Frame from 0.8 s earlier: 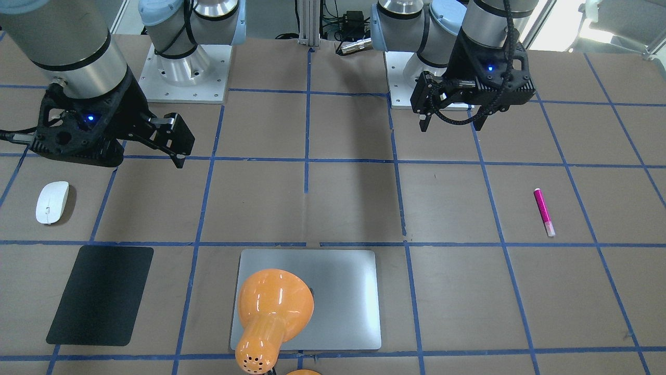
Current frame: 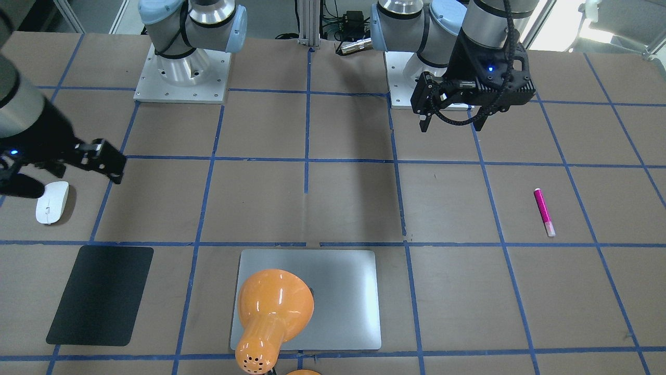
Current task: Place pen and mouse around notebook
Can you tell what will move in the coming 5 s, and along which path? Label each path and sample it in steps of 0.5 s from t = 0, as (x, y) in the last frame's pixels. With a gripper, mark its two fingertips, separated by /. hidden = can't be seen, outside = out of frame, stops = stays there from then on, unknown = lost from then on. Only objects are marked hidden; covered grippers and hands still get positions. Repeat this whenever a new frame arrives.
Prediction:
white computer mouse: (52, 202) (52, 202) (52, 202) (52, 203) (53, 204) (53, 205) (65, 227) (80, 256) (96, 286) (103, 295) (106, 295)
pink pen: (544, 211) (544, 211) (544, 211) (544, 211) (544, 211) (544, 211) (543, 210) (542, 209) (541, 208) (498, 205) (435, 202)
robot's left gripper: (473, 128)/(424, 129) (474, 128)/(425, 129) (509, 139)/(461, 138) (571, 176)/(529, 171) (569, 200)/(534, 195) (560, 210)/(527, 205) (556, 212)/(527, 209) (544, 214)/(536, 213) (543, 210)/(537, 210) (511, 201)/(505, 203) (437, 201)/(433, 205)
robot's right gripper: (77, 199)/(25, 197) (58, 202)/(13, 205) (70, 192)/(29, 195) (74, 194)/(36, 196) (74, 198)/(35, 200) (71, 199)/(40, 201) (57, 206)/(31, 206) (86, 255)/(57, 254) (116, 288)/(88, 288) (126, 292)/(88, 290) (135, 252)/(85, 252)

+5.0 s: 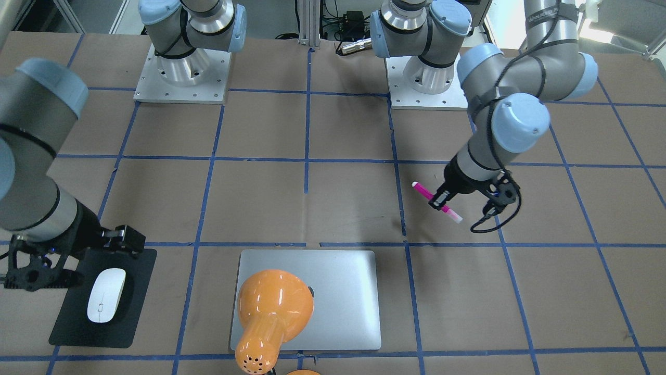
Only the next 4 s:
pink pen: (437, 202) (361, 196) (325, 194) (313, 195) stops
robot's left gripper: (440, 201)/(435, 205) (356, 194)/(353, 200) (317, 190)/(316, 196) (308, 196)/(307, 202) (316, 184)/(306, 211) (372, 151)/(339, 172) (463, 126)/(416, 129) (481, 124)/(433, 127) (484, 123)/(435, 126)
robot's right gripper: (134, 254)/(84, 255) (161, 168)/(107, 168) (168, 151)/(113, 149) (159, 161)/(102, 158) stops

